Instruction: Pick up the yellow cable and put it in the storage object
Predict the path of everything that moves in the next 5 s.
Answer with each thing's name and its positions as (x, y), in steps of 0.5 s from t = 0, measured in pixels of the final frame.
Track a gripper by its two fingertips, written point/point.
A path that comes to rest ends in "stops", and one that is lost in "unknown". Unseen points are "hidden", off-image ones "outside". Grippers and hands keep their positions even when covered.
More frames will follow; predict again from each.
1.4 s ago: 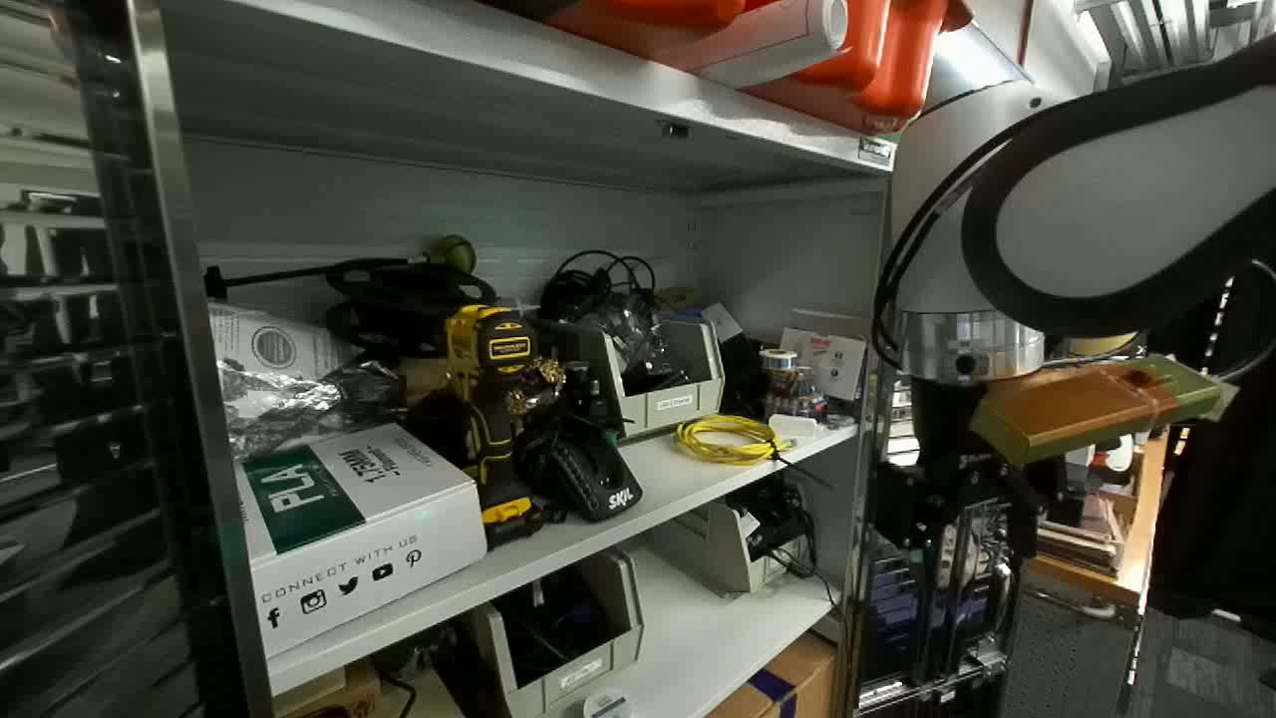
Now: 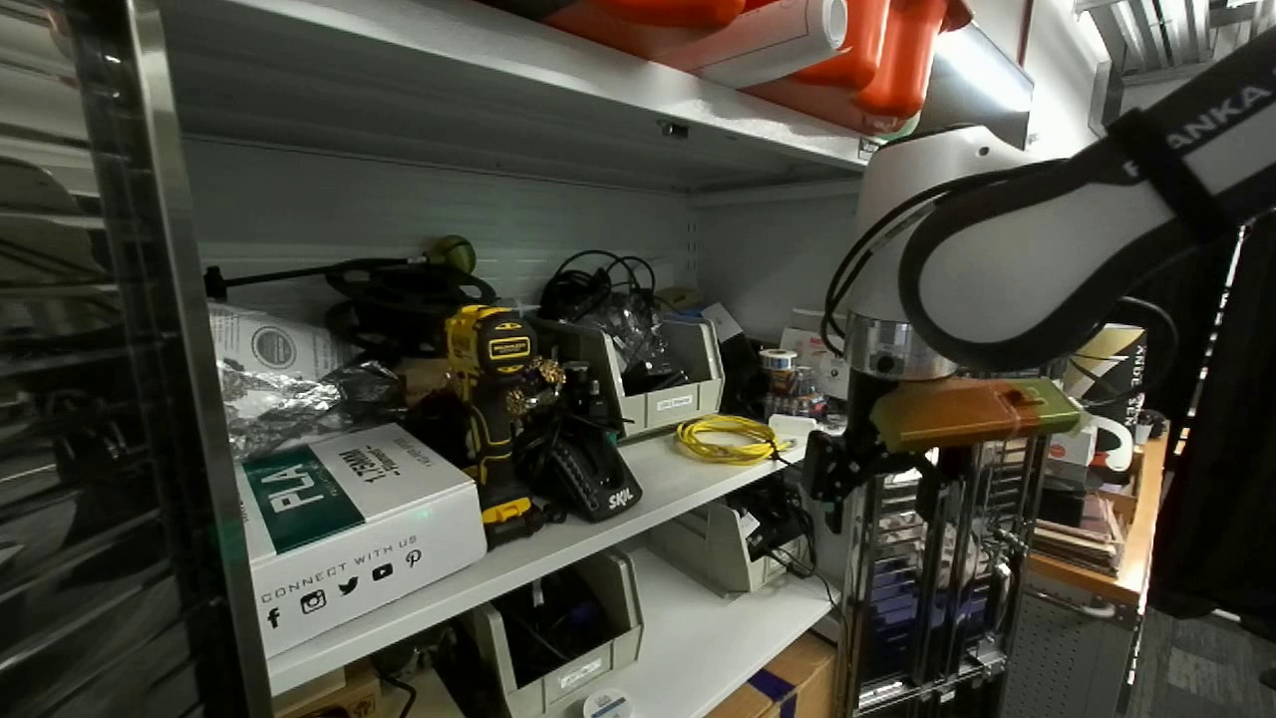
yellow coiled cable: (728, 439) (728, 439) (728, 439) (727, 439) (720, 439) (743, 417) (767, 395) (780, 366) (724, 333) (679, 331) (639, 319)
gripper: (918, 517)/(835, 529) (859, 473)/(784, 463) (818, 451)/(754, 433) (781, 451)/(725, 433) (768, 446)/(744, 439) (785, 457)/(774, 454) (827, 449)/(815, 446) (835, 381)/(825, 377) (771, 353)/(761, 347) (722, 362)/(714, 357) (677, 341)/(670, 335)

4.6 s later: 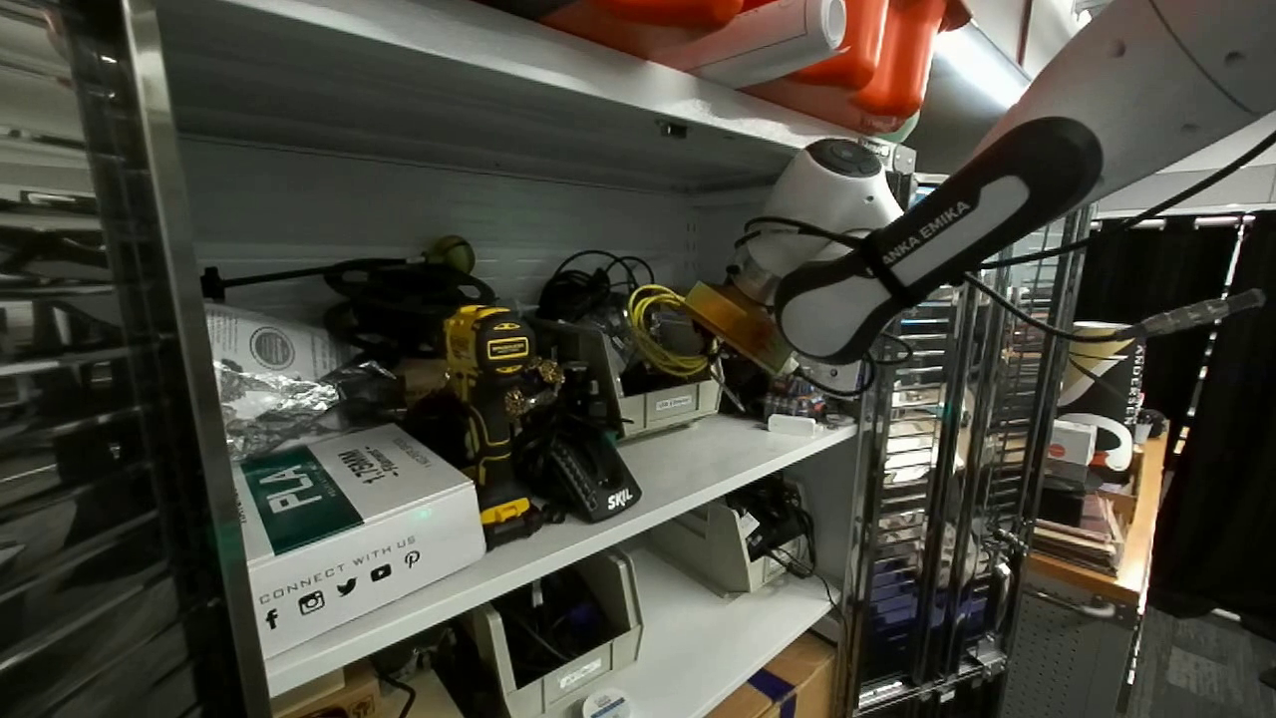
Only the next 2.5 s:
yellow coiled cable: (670, 331) (634, 319) (628, 341) (631, 344) stops
gripper: (712, 360)/(704, 355) (670, 335)/(663, 329) (679, 331)/(653, 313) (714, 317)/(664, 291) (726, 361)/(667, 339) (786, 380)/(716, 367)

